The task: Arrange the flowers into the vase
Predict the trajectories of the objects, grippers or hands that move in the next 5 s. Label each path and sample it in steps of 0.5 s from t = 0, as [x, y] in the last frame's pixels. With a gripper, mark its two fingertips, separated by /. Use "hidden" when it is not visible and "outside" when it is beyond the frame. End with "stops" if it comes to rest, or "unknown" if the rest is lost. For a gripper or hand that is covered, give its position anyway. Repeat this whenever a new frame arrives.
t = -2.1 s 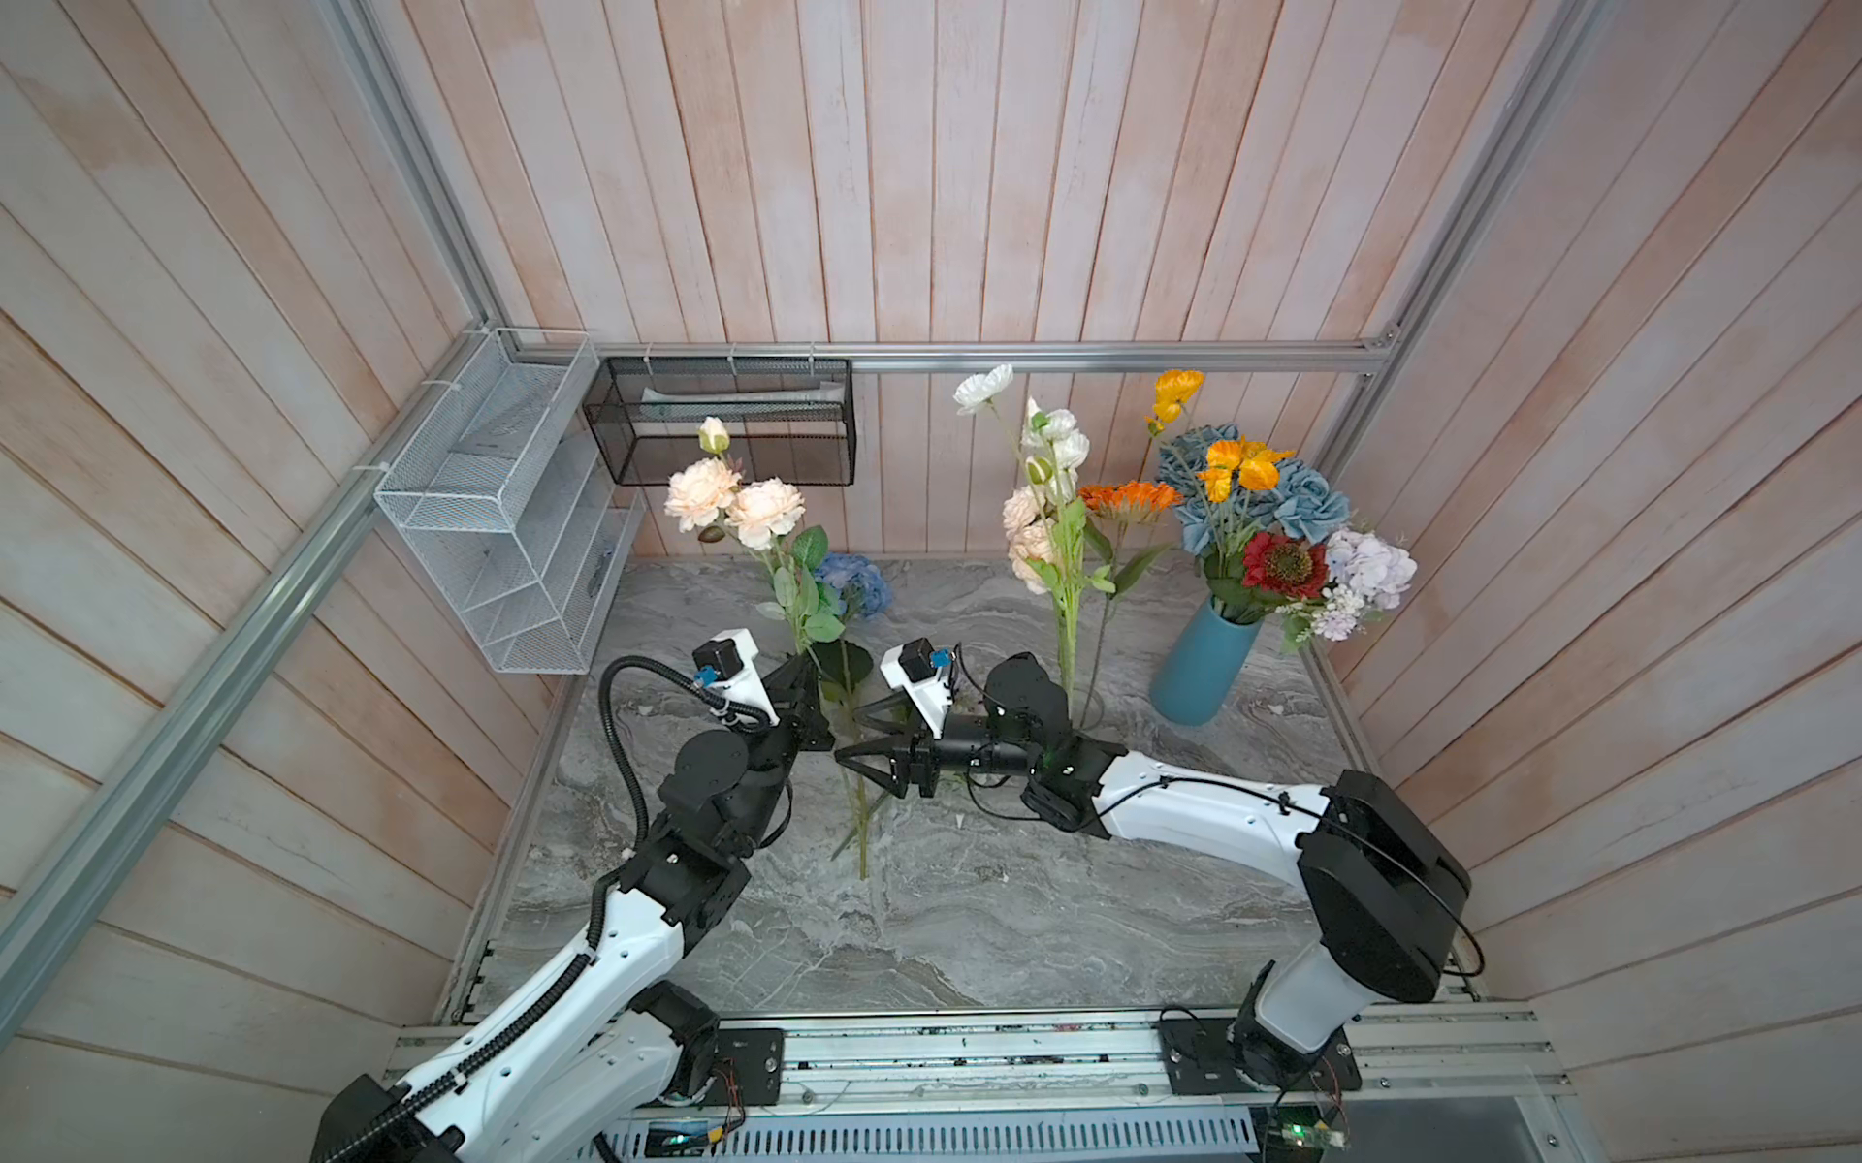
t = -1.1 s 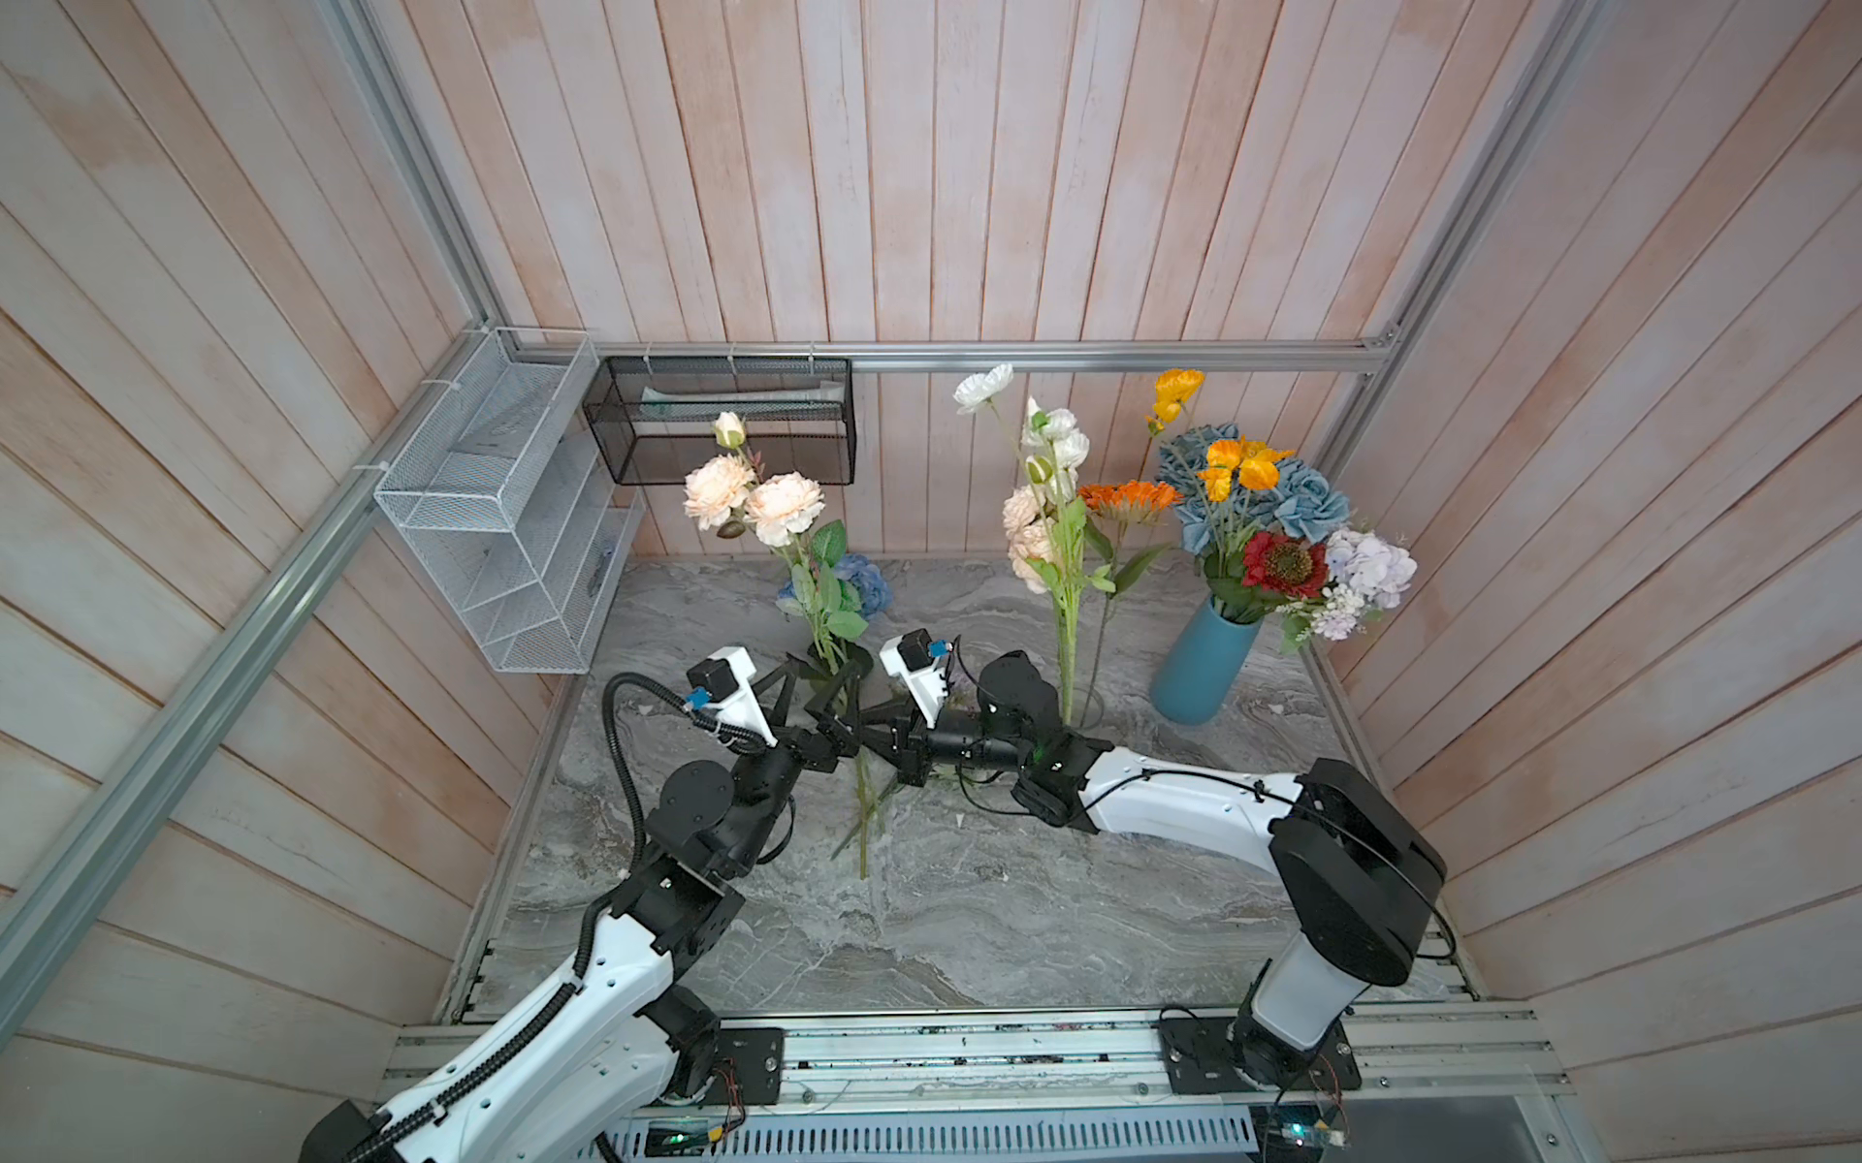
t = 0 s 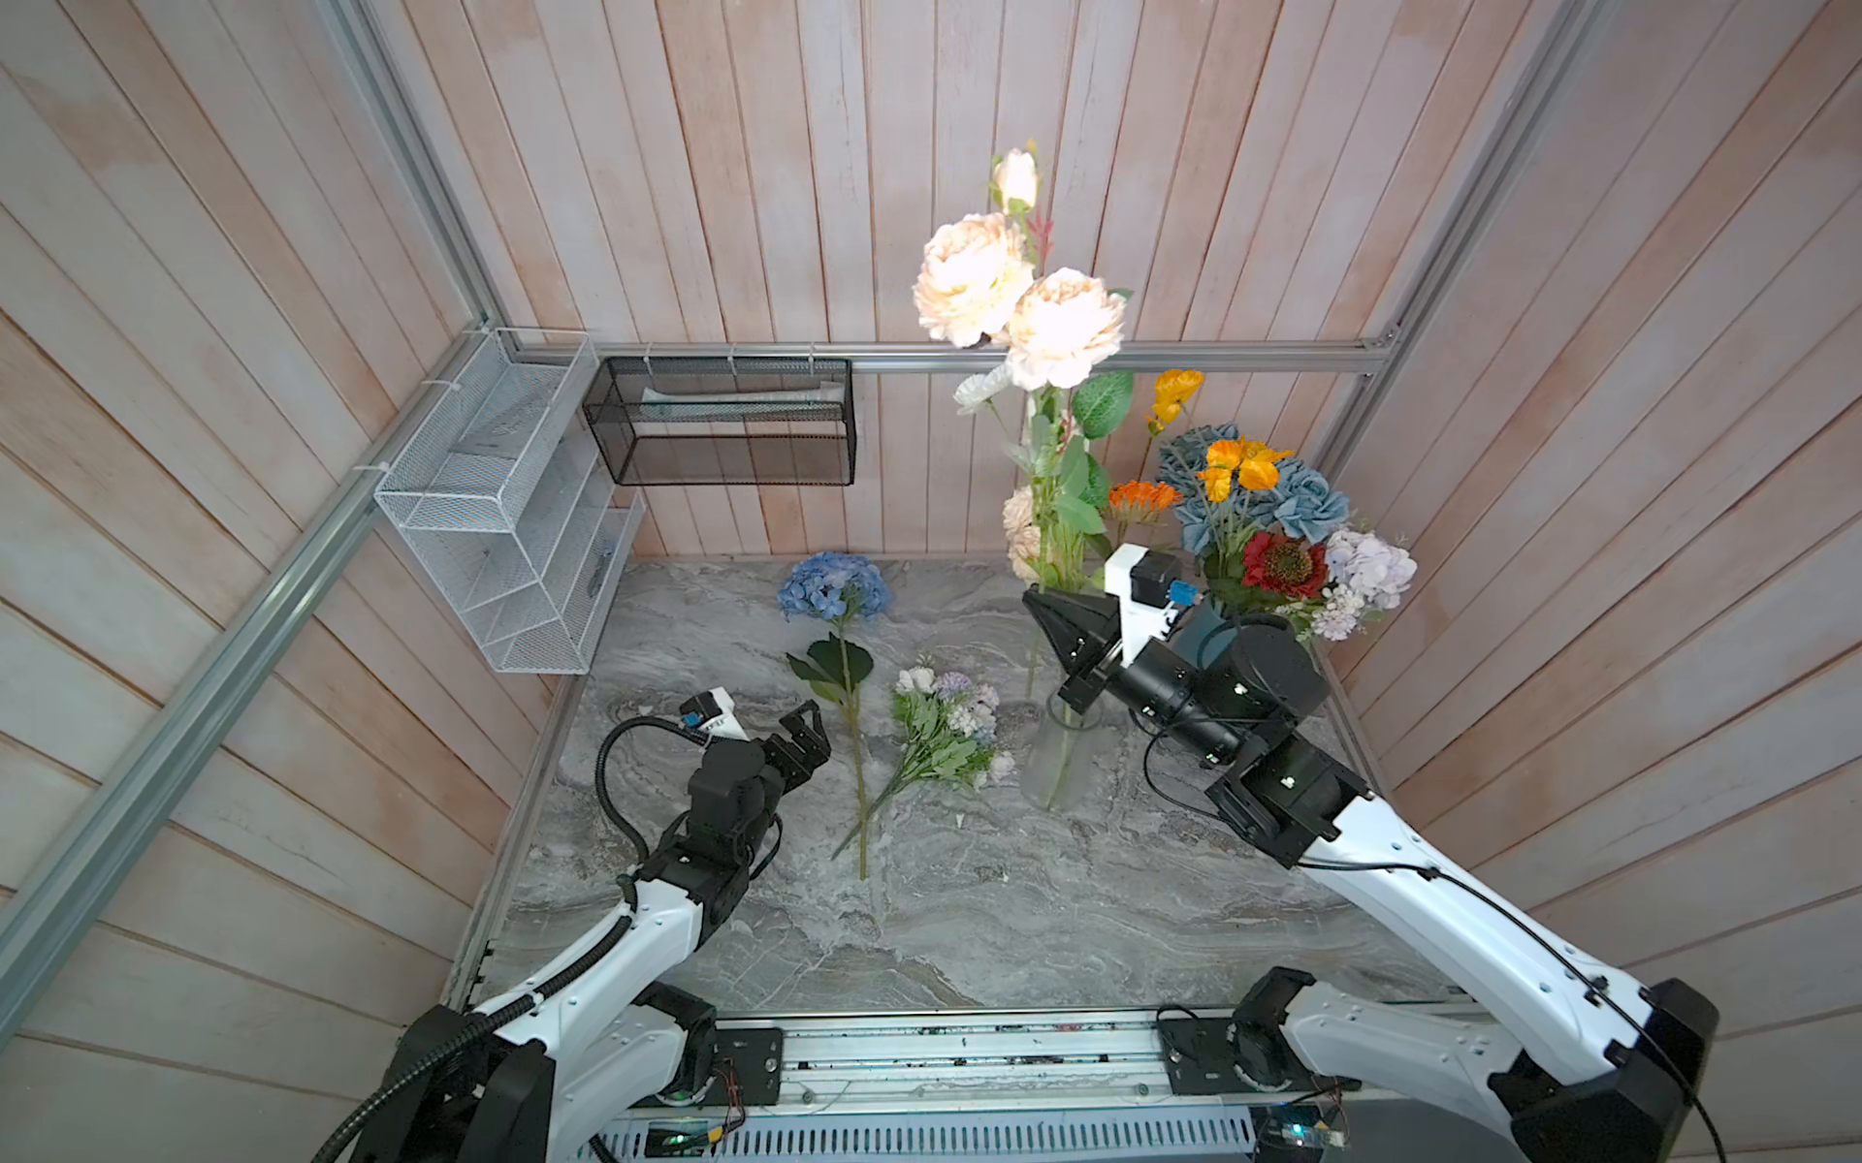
peach peony stem: [1039, 393] [1120, 429] [1156, 473] [1123, 533] [1100, 596] stops
blue hydrangea stem: [838, 680] [838, 680] [838, 680] [838, 680] [838, 680] [838, 680] [838, 680] [838, 680] [838, 680] [834, 653] [829, 625]
robot's left gripper: [762, 740]/[814, 706] [769, 731]/[820, 698] [769, 730]/[819, 697] [769, 731]/[819, 697] [769, 729]/[818, 695] [744, 729]/[793, 696] [794, 761]/[839, 739] [837, 767]/[870, 755] [855, 764]/[865, 761] [857, 761]/[860, 760] [853, 724]/[855, 723]
robot's right gripper: [1026, 594]/[1028, 592] [1127, 594]/[1129, 593] [1105, 645]/[1107, 644] [1078, 675]/[1088, 671] [1080, 677]/[1101, 669] [1095, 648]/[1119, 633] [983, 681]/[1004, 659] [940, 698]/[962, 679] [946, 690]/[968, 671] stops

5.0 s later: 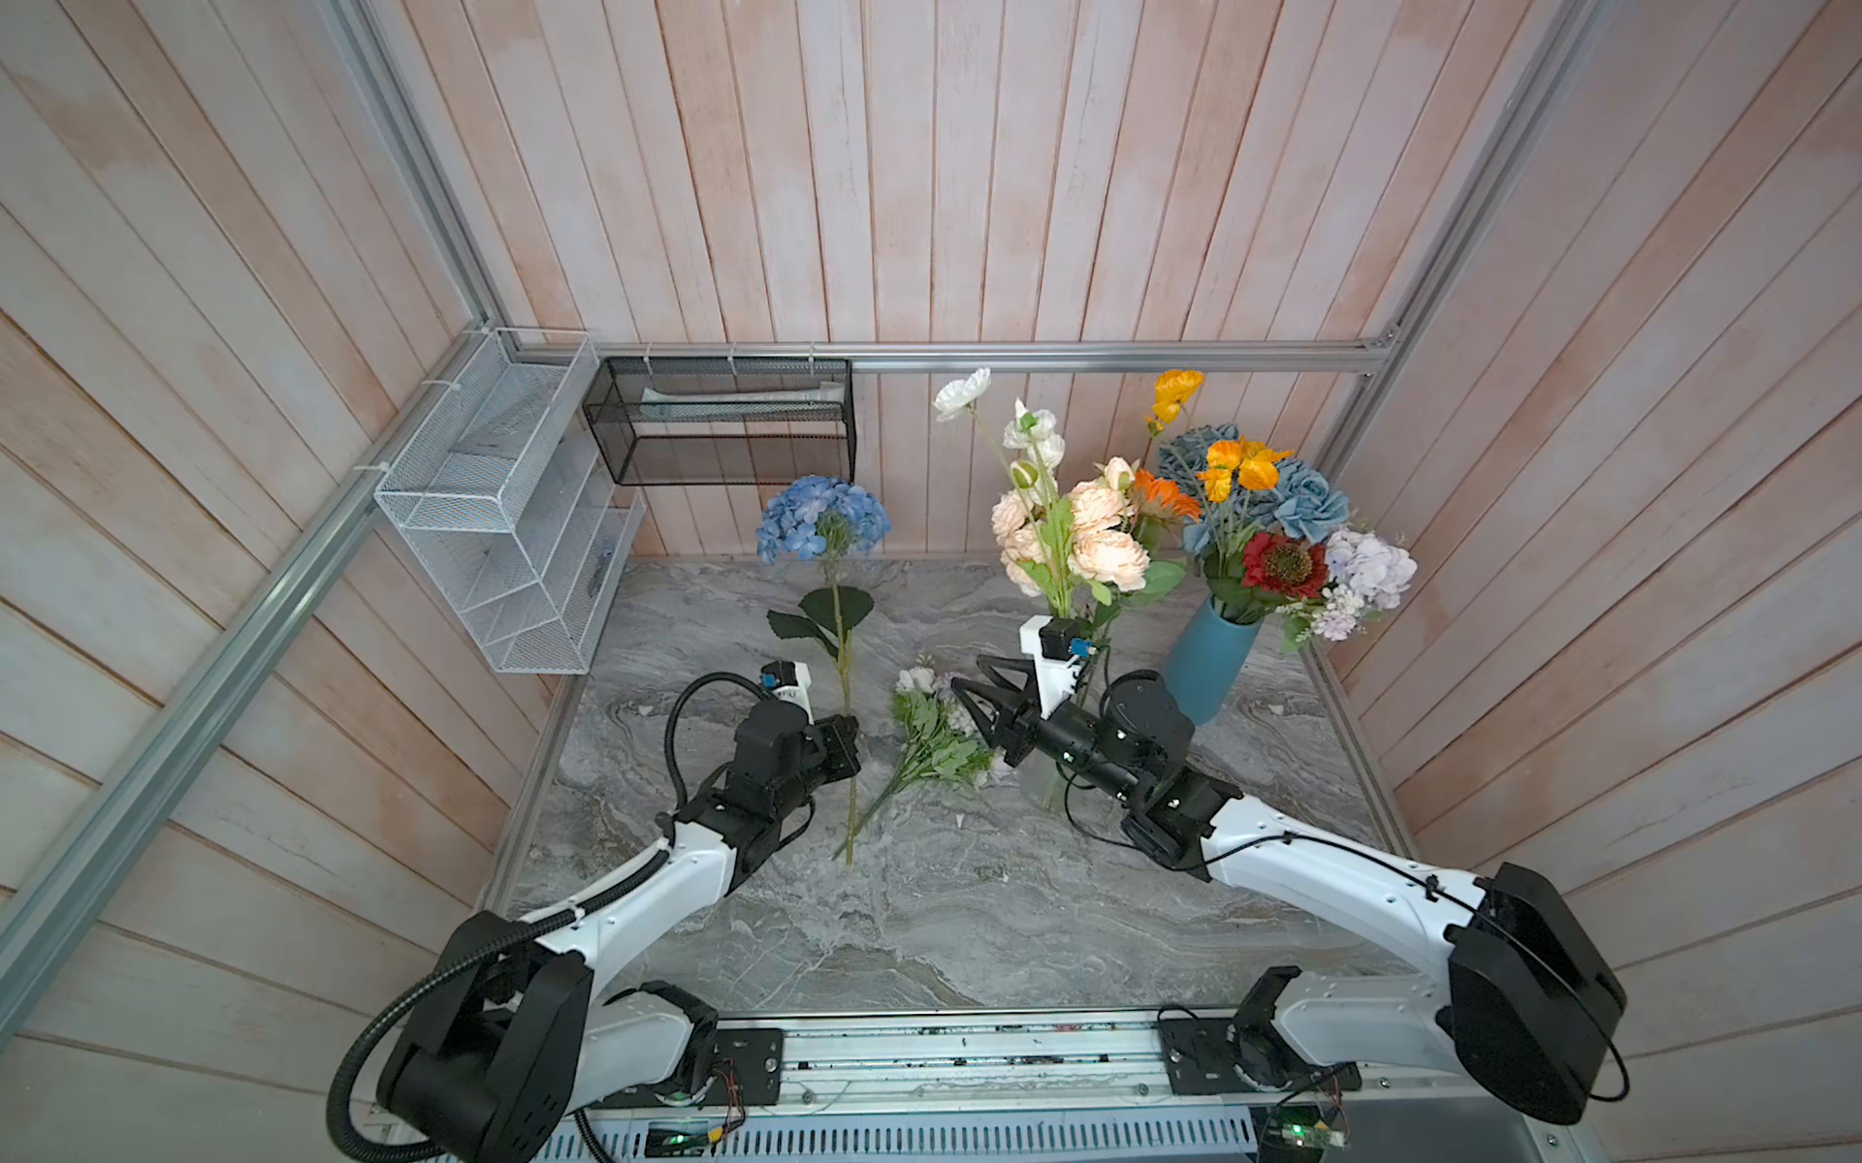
blue hydrangea stem: [829, 625] [854, 607] [880, 588] [905, 570] [915, 527] [1036, 483] [1176, 444] [1192, 460] [1154, 516] [1132, 576] [1137, 593]
robot's left gripper: [853, 724]/[855, 723] [908, 724]/[911, 725] [919, 729]/[921, 730] [903, 724]/[925, 730] [806, 743]/[859, 726] [824, 741]/[884, 720] [844, 735]/[903, 716] stops
robot's right gripper: [953, 681]/[976, 662] [915, 688]/[937, 667] [901, 688]/[915, 672] [897, 687]/[899, 685] [907, 666]/[909, 663] [994, 628]/[998, 623] [1126, 583]/[1131, 580] [1139, 588]/[1144, 586] [1092, 651]/[1097, 649] [1077, 683]/[1087, 679] [1085, 690]/[1118, 680]

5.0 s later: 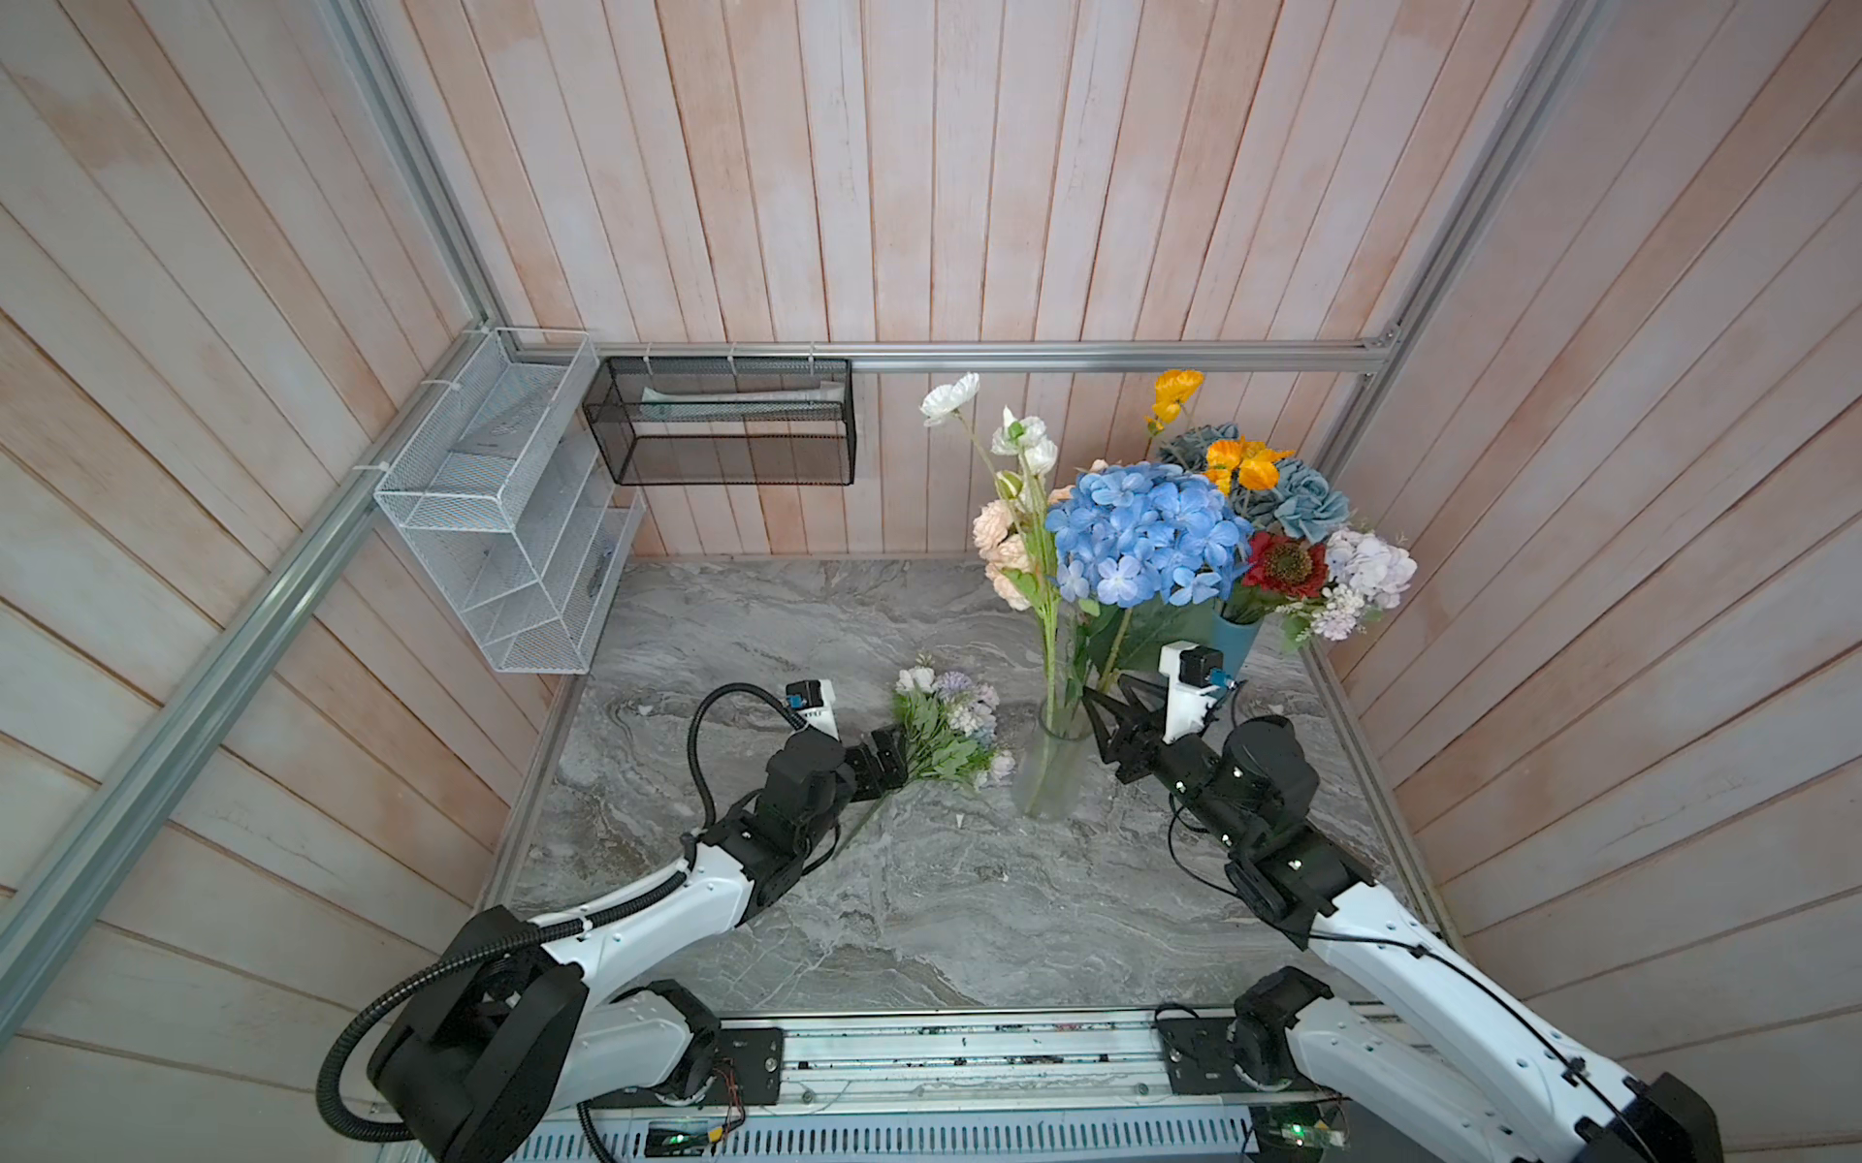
lilac and white bouquet: [931, 747] [931, 747] [931, 747] [913, 739] [890, 730] [882, 667] [870, 590] [911, 593] [903, 588] [900, 586] [923, 577]
robot's left gripper: [841, 740]/[903, 729] [856, 759]/[908, 759] [856, 805]/[894, 807] [866, 811]/[888, 813] [880, 804]/[884, 805] [886, 727]/[890, 727] [892, 702]/[896, 702] [917, 713]/[921, 715] [893, 701]/[897, 702] [910, 707]/[915, 709] [871, 707]/[938, 727]
robot's right gripper: [1085, 690]/[1118, 680] [1064, 703]/[1089, 685] [1007, 702]/[1030, 684] [1003, 696]/[1026, 678] [1005, 693]/[1028, 676] [963, 704]/[984, 686] [908, 698]/[925, 678] [893, 696]/[907, 678] [891, 698]/[905, 681] [892, 694]/[896, 689] [902, 683]/[903, 681]

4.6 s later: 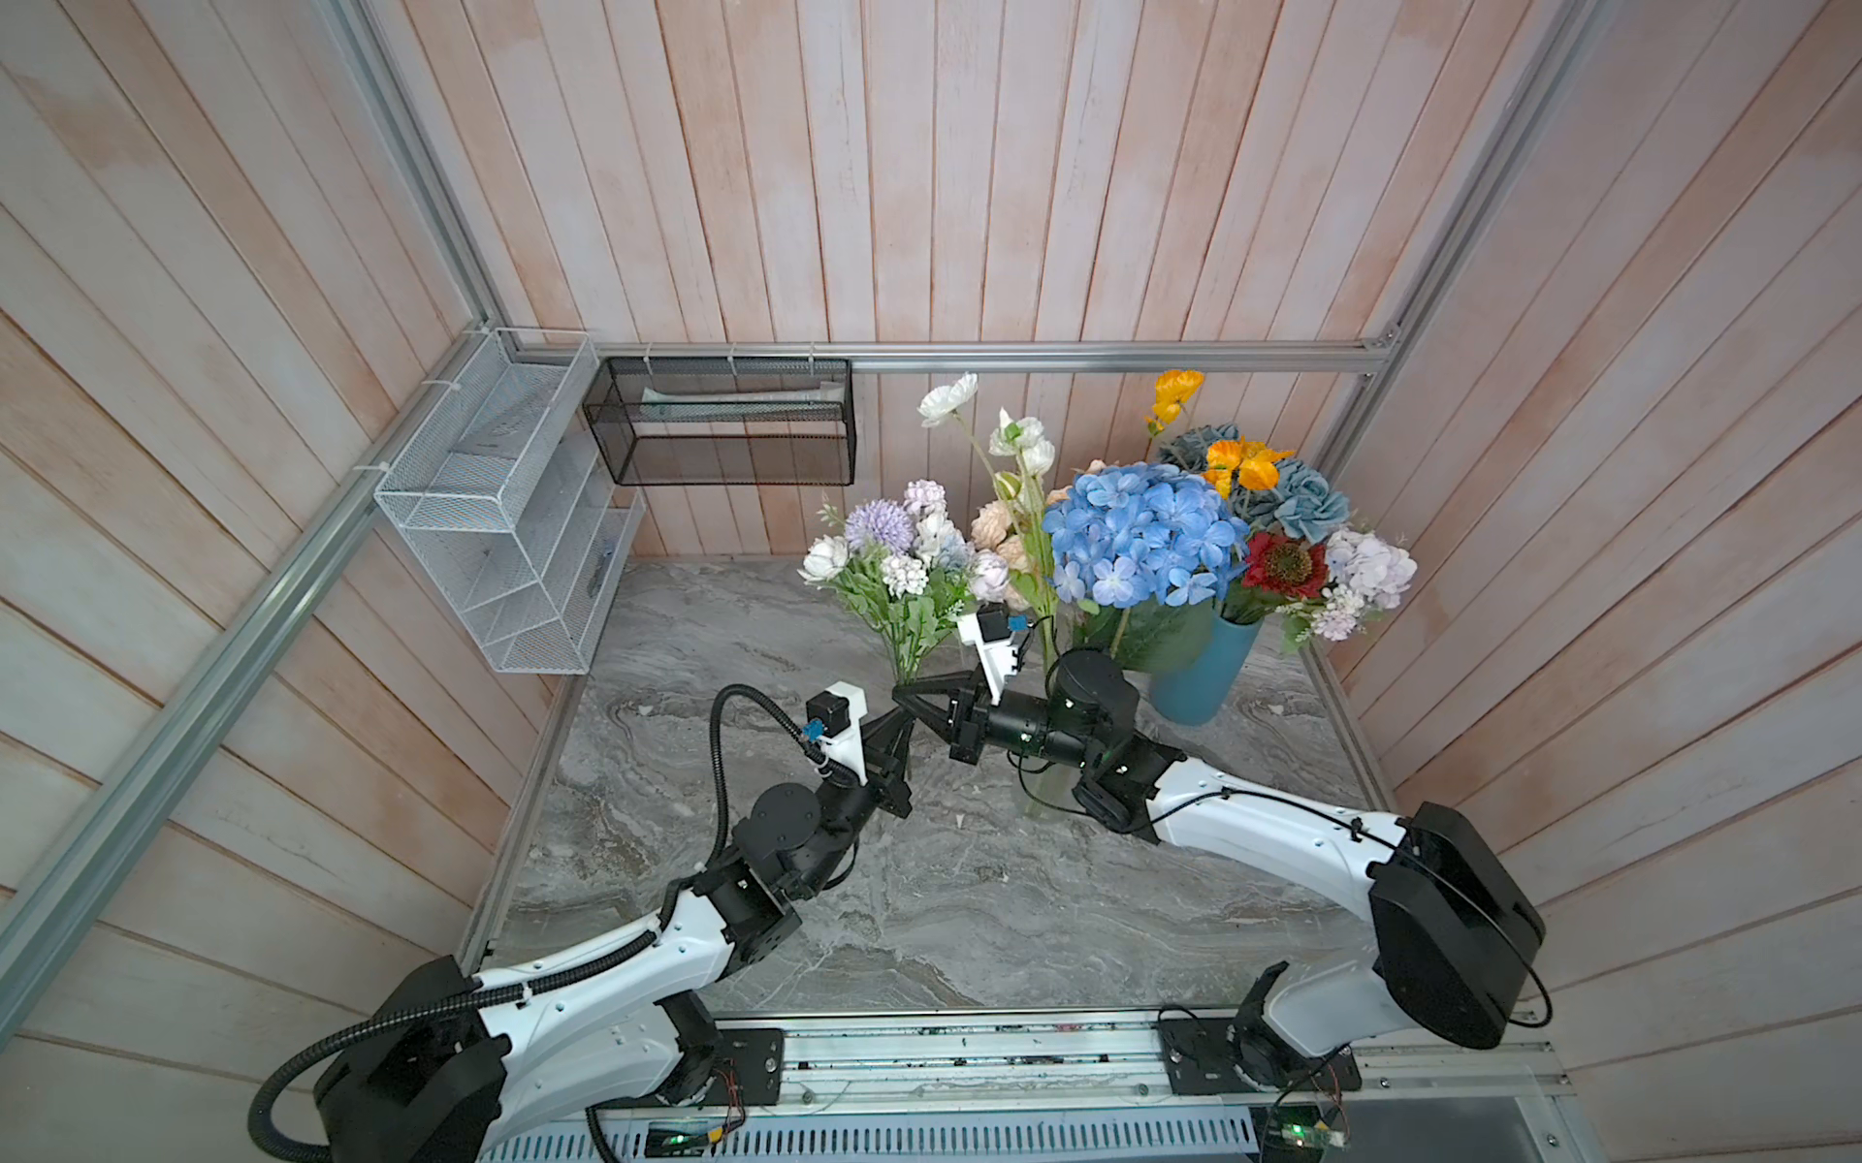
lilac and white bouquet: [905, 587] [928, 575] [996, 579] [1060, 595] [1073, 616] [1069, 641] [1035, 666] [1015, 674] [1028, 670] [1044, 672] [1047, 691]
robot's left gripper: [911, 708]/[915, 710] [856, 707]/[924, 723] [831, 727]/[884, 713] [879, 711]/[927, 699] [881, 712]/[929, 701] [893, 706]/[941, 698] [905, 700]/[956, 698] [937, 685]/[987, 689] [965, 679]/[1013, 686] stops
robot's right gripper: [894, 692]/[895, 691] [909, 679]/[910, 677] [980, 654]/[983, 652] [1052, 671]/[1054, 669] [1072, 667]/[1075, 666] [1052, 707]/[1054, 706] [1040, 724]/[1064, 709] [1030, 719]/[1053, 702] [1034, 695]/[1047, 686] [1062, 714]/[1064, 713] [1067, 725]/[1079, 721]

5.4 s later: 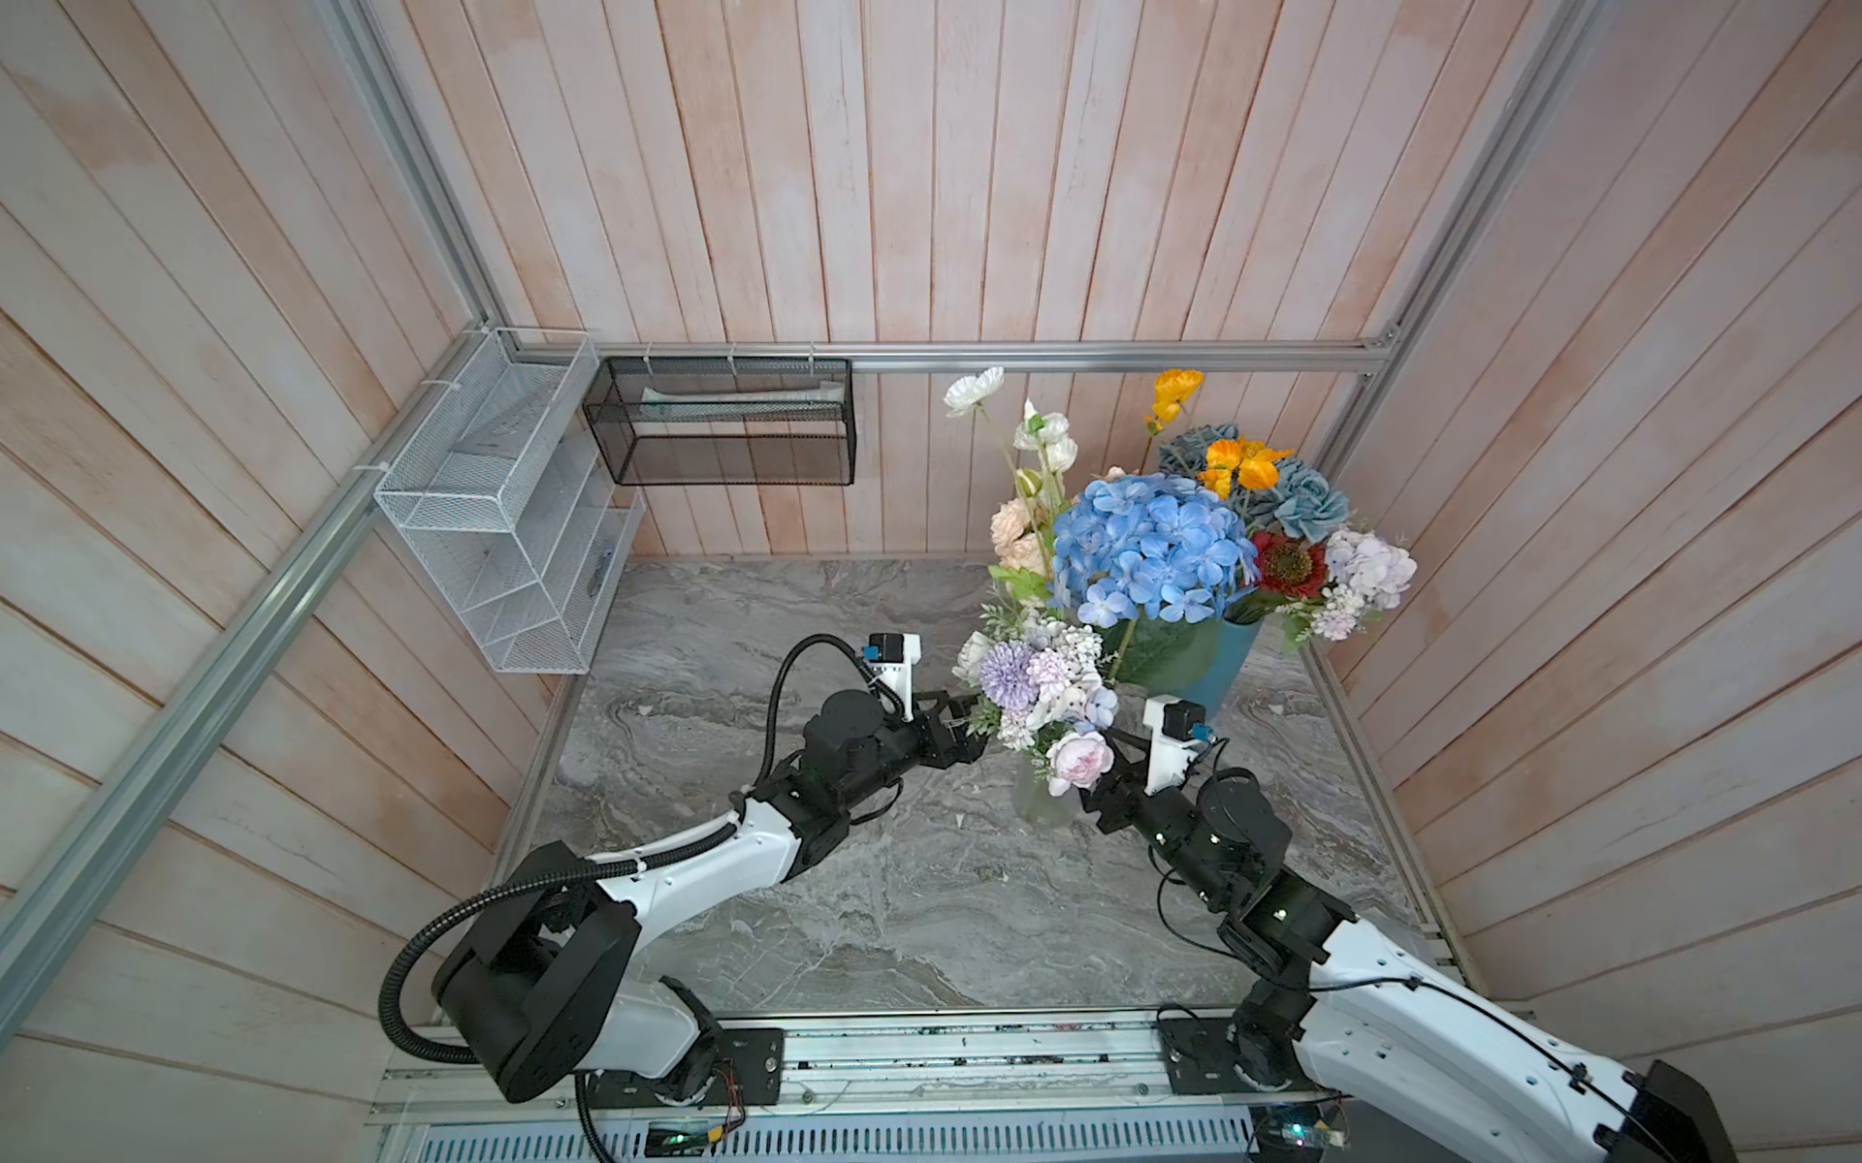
blue hydrangea stem: [1143, 608] [1143, 608] [1144, 606] [1150, 598] [1155, 593] [1106, 559] [1054, 522] [1001, 485] stops
lilac and white bouquet: [1039, 698] [1036, 698] [1037, 697] [1042, 691] [1047, 684] [1009, 648] [969, 610] [928, 572] stops
clear glass vase: [1050, 765] [1050, 765] [1051, 764] [1053, 758] [1056, 751] [1025, 718] [992, 683] [959, 648] stops
white ranunculus stem: [1036, 541] [1036, 541] [1037, 540] [1045, 534] [1050, 529] [1006, 502] [958, 473] [911, 444] stops
pale pink rose stem: [1030, 611] [1030, 611] [1031, 610] [1036, 604] [1041, 599] [1003, 570] [961, 539] [919, 508] stops
robot's left gripper: [949, 695]/[1002, 699] [922, 714]/[976, 711] [911, 711]/[965, 706] [911, 711]/[965, 705] [910, 711]/[964, 705] [887, 706]/[941, 696] [854, 710]/[908, 698] [839, 711]/[895, 698] [837, 711]/[893, 698] [826, 709]/[883, 695] [736, 699]/[804, 680]
robot's right gripper: [1069, 738]/[1101, 730] [1056, 770]/[1105, 757] [1042, 754]/[1105, 732] [1043, 734]/[1107, 712] [1042, 716]/[1100, 693] [1030, 699]/[1072, 680] [964, 638]/[1003, 619] [930, 610]/[967, 590] [918, 618]/[972, 587] [938, 644]/[992, 611] [1037, 688]/[1104, 665]

